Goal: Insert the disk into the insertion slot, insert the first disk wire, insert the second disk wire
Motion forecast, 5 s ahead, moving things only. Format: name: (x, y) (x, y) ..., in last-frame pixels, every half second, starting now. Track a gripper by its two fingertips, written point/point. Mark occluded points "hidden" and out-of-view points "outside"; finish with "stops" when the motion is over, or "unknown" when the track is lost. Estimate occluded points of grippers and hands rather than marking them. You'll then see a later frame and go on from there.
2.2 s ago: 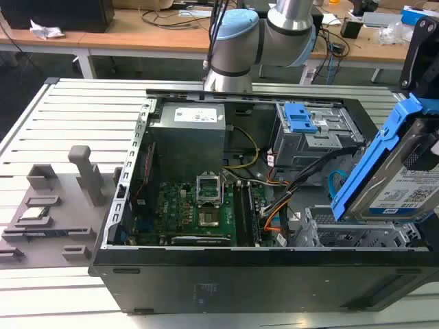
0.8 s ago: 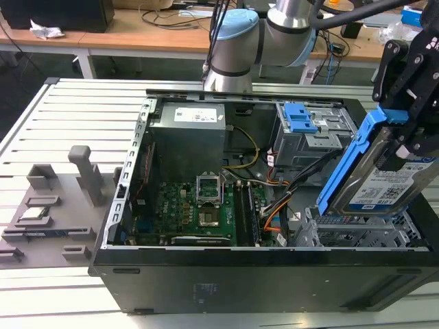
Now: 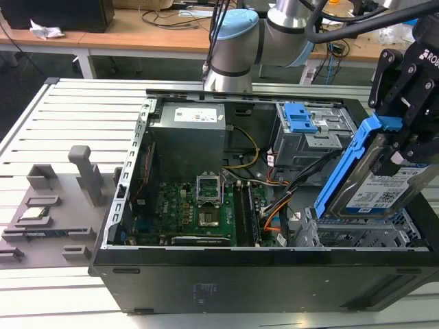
hard disk in blue caddy: (383, 171) (380, 174) (378, 177) (376, 180) (374, 182) (372, 184) (370, 187) (367, 192) (365, 195) (356, 210) (342, 233)
black Robotiq gripper: (382, 171)/(381, 162) (380, 175)/(378, 166) (377, 178)/(376, 169) (375, 181)/(374, 172) (374, 183)/(372, 174) (372, 185)/(371, 176) (370, 188)/(369, 179) (366, 193)/(365, 184) (363, 197)/(362, 188) (362, 199)/(357, 187) (362, 202)/(350, 184)

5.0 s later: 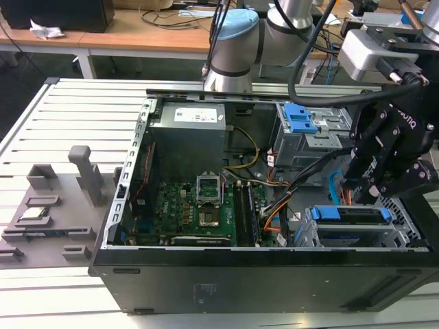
black Robotiq gripper: (362, 202)/(350, 184) (360, 195)/(354, 185) (359, 191)/(356, 186) (366, 190)/(363, 185) (378, 188)/(375, 184) (373, 170)/(371, 166) (367, 171)/(365, 167) (362, 178)/(359, 174) (364, 180)/(359, 172) stops

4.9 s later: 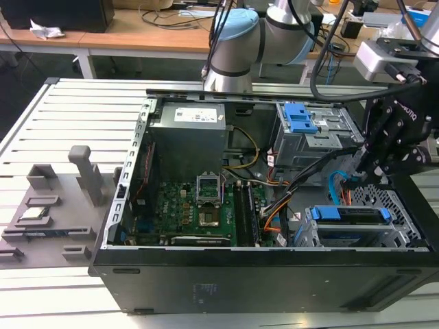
black Robotiq gripper: (366, 182)/(359, 169) (364, 185)/(357, 173) (363, 185)/(356, 174) (361, 187)/(355, 176) (360, 185)/(358, 180) (363, 189)/(360, 184) (368, 202)/(365, 197) (368, 207)/(366, 202) (368, 209)/(366, 204) stops

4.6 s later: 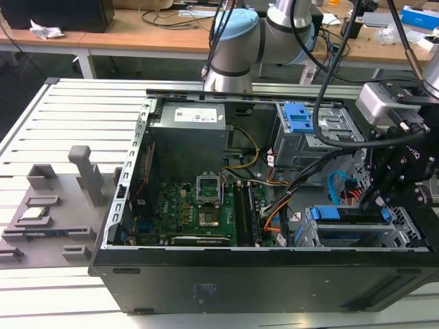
black Robotiq gripper: (368, 210)/(366, 206) (367, 211)/(365, 206) (368, 211)/(365, 206) (372, 208)/(368, 202) (375, 205)/(371, 198) (379, 201)/(374, 193) (382, 195)/(377, 187) (386, 189)/(380, 181) (386, 185)/(381, 176) (376, 186)/(370, 177) (365, 188)/(360, 178)

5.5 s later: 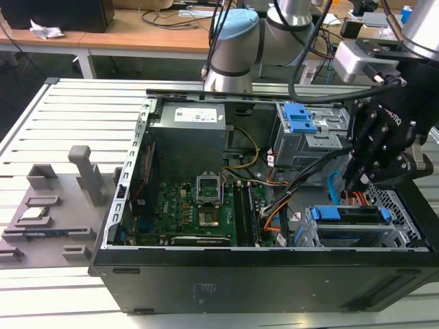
black Robotiq gripper: (355, 190)/(349, 179) (353, 191)/(349, 182) (352, 193)/(348, 185) (351, 194)/(348, 189) (351, 196)/(348, 192) (352, 200)/(350, 195) (353, 203)/(351, 198) (355, 206)/(352, 201) (354, 207)/(351, 202) stops

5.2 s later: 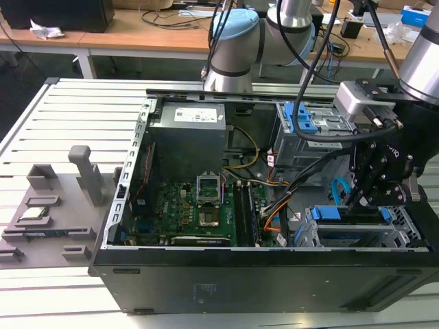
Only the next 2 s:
black Robotiq gripper: (353, 210)/(350, 205) (356, 211)/(350, 202) (360, 205)/(354, 195) (362, 197)/(357, 187) (364, 191)/(359, 181)

